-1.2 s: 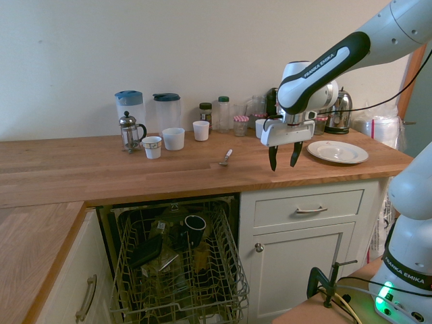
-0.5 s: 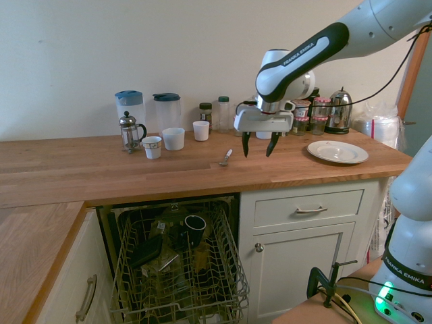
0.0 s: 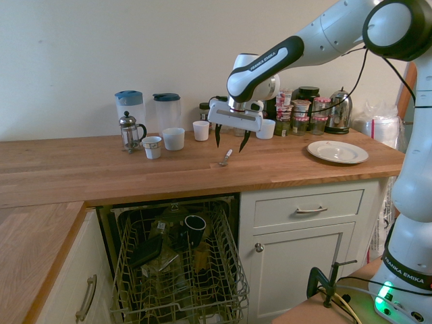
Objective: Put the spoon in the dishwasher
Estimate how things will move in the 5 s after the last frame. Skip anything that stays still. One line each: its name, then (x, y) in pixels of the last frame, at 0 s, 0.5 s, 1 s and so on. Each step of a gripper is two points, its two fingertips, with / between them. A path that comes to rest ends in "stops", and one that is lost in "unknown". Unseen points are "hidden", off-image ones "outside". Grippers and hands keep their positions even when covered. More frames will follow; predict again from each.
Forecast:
metal spoon with white handle: (226, 158) (226, 158) (226, 158) (226, 158) (226, 158) (226, 158) (225, 159) (226, 158) (227, 158) (221, 159) (213, 186)
robot gripper: (218, 148)/(239, 153) (216, 148)/(236, 153) (216, 149)/(234, 153) (216, 152)/(233, 157) (214, 156)/(232, 160) (215, 157)/(231, 160) (217, 157)/(229, 160) (222, 155)/(230, 157) (227, 152)/(231, 154) (224, 152)/(226, 152) (214, 179)/(217, 179)

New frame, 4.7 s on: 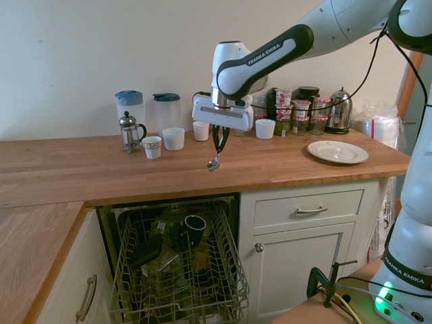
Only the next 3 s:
metal spoon with white handle: (215, 160) (212, 209) (215, 240) (213, 264) (212, 271) (210, 273) (201, 279)
robot gripper: (218, 153)/(220, 153) (210, 201)/(214, 201) (212, 232)/(216, 232) (209, 257)/(213, 256) (208, 264)/(212, 263) (205, 265)/(216, 263) (200, 261)/(219, 257)

